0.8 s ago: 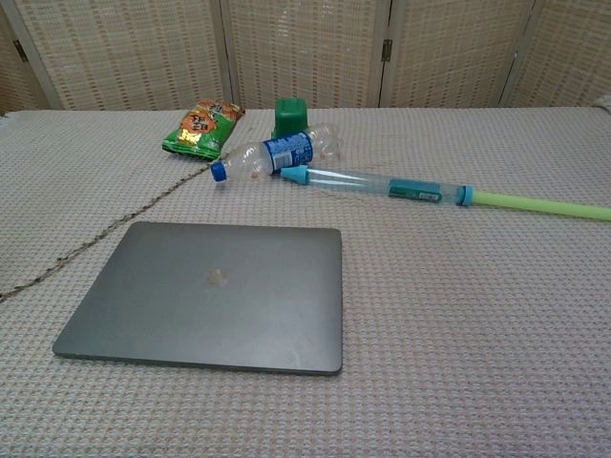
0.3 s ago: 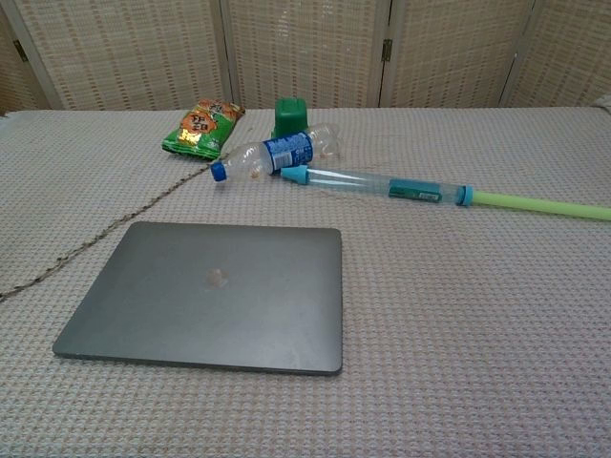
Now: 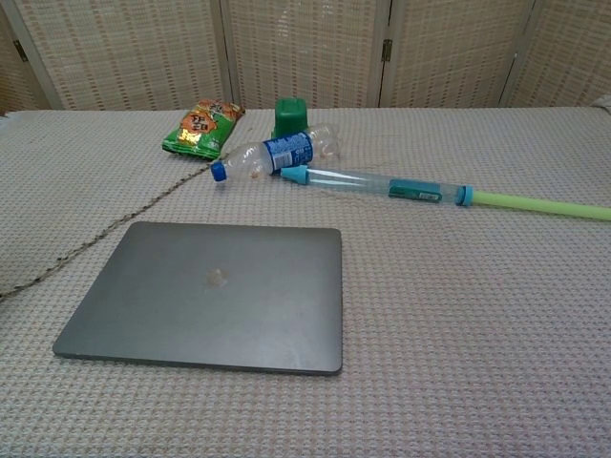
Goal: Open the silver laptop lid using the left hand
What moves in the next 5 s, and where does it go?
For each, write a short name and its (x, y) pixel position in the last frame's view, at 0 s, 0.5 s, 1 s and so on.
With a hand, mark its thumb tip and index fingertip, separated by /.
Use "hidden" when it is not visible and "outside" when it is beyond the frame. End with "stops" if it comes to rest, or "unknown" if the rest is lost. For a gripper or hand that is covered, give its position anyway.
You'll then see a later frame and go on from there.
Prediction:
silver laptop: (212, 294) (212, 294) (212, 294) (212, 294) (213, 292) (216, 284) (223, 267) (231, 248) (236, 240) (240, 236) (241, 234)
left robot hand: outside (95, 272)/(169, 151) (152, 333)/(231, 224) (188, 369)/(268, 269) (192, 369)/(265, 271) (195, 357)/(262, 268) (204, 318)/(260, 250) (212, 247)/(256, 181) (219, 219)/(259, 154) (224, 205)/(263, 140) (224, 200)/(263, 136)
right robot hand: outside outside outside outside outside outside outside (609, 239)/(602, 189) (519, 270)/(478, 230) (407, 300)/(337, 272) (355, 301)/(294, 279)

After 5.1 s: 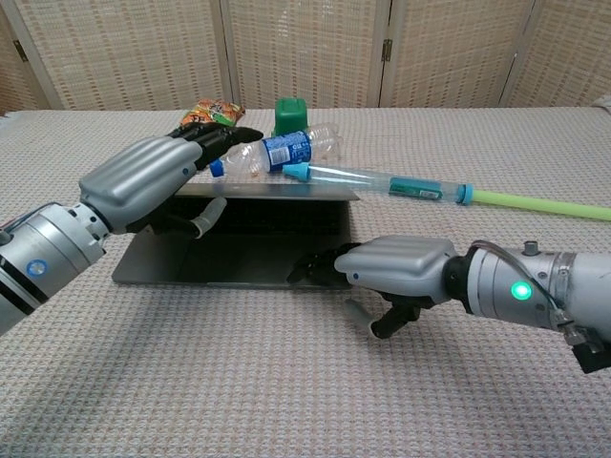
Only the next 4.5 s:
silver laptop: (241, 234) (240, 227) (242, 202) (243, 180) (242, 167) (243, 160) stops
left robot hand: (224, 199)/(263, 135) (221, 178)/(257, 116) (210, 138)/(240, 80) (189, 106)/(210, 50) (164, 85)/(172, 21) (152, 70)/(150, 6) (137, 74)/(134, 11) (95, 99)/(100, 27) (7, 137)/(12, 52) outside
right robot hand: (347, 302)/(287, 281) (346, 306)/(286, 286) (343, 303)/(285, 283) (339, 299)/(283, 279) (337, 295)/(282, 276) (339, 290)/(284, 272) (341, 282)/(287, 264) (382, 245)/(324, 219) (541, 160)/(472, 121) outside

